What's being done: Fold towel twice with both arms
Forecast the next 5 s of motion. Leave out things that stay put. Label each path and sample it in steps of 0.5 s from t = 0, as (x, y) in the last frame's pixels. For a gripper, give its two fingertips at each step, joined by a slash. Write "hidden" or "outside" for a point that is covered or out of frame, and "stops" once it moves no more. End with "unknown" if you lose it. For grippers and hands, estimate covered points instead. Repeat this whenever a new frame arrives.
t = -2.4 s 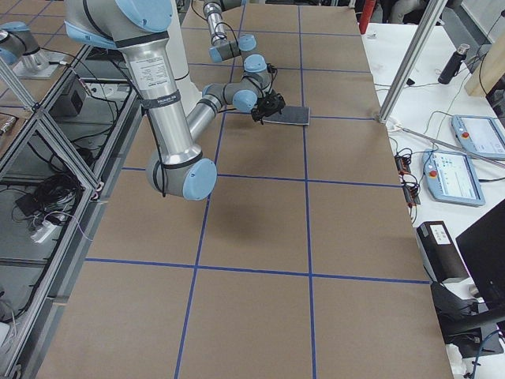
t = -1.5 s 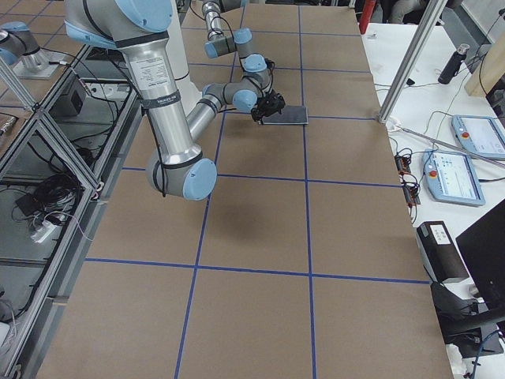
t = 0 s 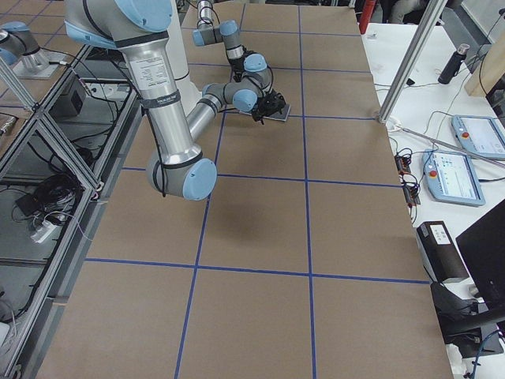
grey towel with pink underside: (267, 111) (271, 111) (276, 111) (283, 113) (284, 113) (286, 113) stops
robot's left gripper: (248, 96)/(248, 96) (261, 99)/(261, 99) (277, 98)/(277, 98) (287, 101)/(287, 101) (291, 101)/(291, 101) (295, 104)/(295, 104) (299, 106)/(299, 106) (299, 102)/(307, 103) (292, 99)/(303, 99) (287, 86)/(298, 86) (286, 78)/(298, 78)
robot's right gripper: (280, 114)/(264, 123) (283, 116)/(267, 126) (283, 117)/(267, 127) (283, 118)/(267, 128) (283, 118)/(267, 128) (283, 120)/(267, 130) (283, 121)/(267, 130) (283, 120)/(267, 130) (285, 117)/(269, 127) (295, 112)/(280, 124) (301, 108)/(291, 121)

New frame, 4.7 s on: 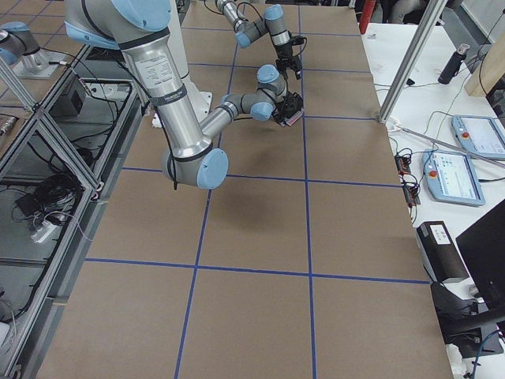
robot's right gripper: (299, 111)/(286, 123) (303, 109)/(295, 121) (302, 114)/(296, 123) (298, 118)/(293, 126) (297, 119)/(292, 127) (296, 119)/(290, 127) (294, 119)/(289, 127) (294, 121)/(289, 127) (293, 121)/(290, 126) stops

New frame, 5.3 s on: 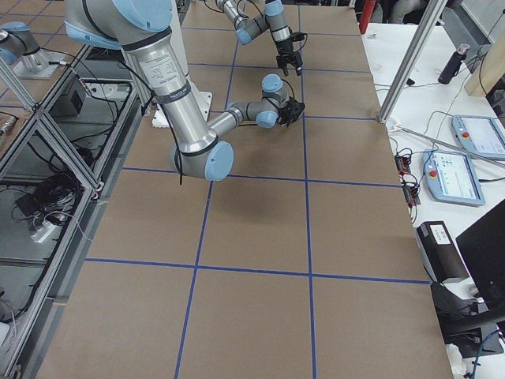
robot's right gripper: (292, 121)/(291, 121) (291, 117)/(291, 118) (287, 119)/(287, 119) (286, 117)/(286, 118) (289, 114)/(283, 121) (289, 110)/(279, 124) (285, 111)/(275, 124) (282, 117)/(278, 123) (281, 120)/(281, 121) (283, 119)/(283, 119) (285, 119)/(285, 120)

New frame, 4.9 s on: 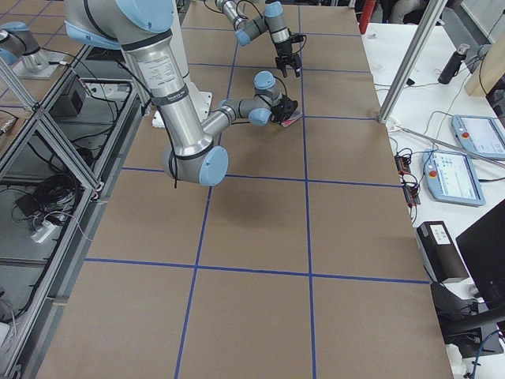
robot's left gripper: (286, 78)/(297, 78) (286, 80)/(298, 80) (292, 90)/(304, 90) (293, 97)/(304, 96) (295, 104)/(295, 104) (294, 106)/(294, 106) (293, 107)/(293, 107) (291, 105)/(291, 105) (291, 104)/(291, 104) (293, 101)/(293, 101) (289, 104)/(289, 104)

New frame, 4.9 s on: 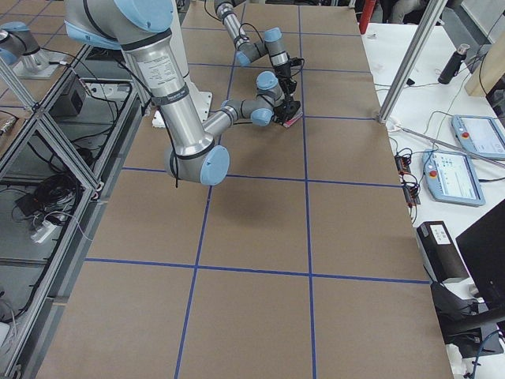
robot's left gripper: (290, 103)/(290, 103) (289, 105)/(289, 105) (288, 104)/(288, 104) (288, 104)/(288, 104) (290, 98)/(290, 98) (292, 78)/(292, 78) (288, 59)/(295, 59) (289, 38)/(292, 42) (289, 19)/(287, 27) (284, 4)/(282, 10) outside/(276, 5)
robot's right gripper: (288, 120)/(288, 120) (288, 120)/(288, 120) (288, 120)/(288, 120) (291, 115)/(284, 125) (295, 113)/(285, 128) (300, 121)/(289, 137) (309, 132)/(300, 148) (314, 154)/(310, 173) (313, 188)/(315, 209) (305, 211)/(310, 234) (297, 218)/(303, 242)

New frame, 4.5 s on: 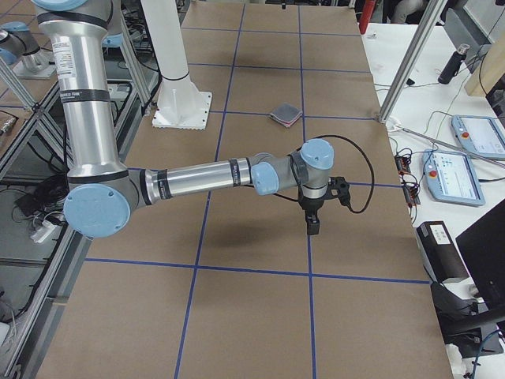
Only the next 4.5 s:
robot's left gripper: (284, 4)/(282, 11) (278, 0)/(276, 5) outside/(273, 4) outside/(274, 4) outside/(273, 3) outside/(272, 3) outside/(273, 2) outside/(275, 1) stops
robot's right gripper: (306, 210)/(310, 233) (298, 218)/(304, 242) (289, 220)/(294, 245) (281, 224)/(285, 250) (279, 226)/(282, 252) stops

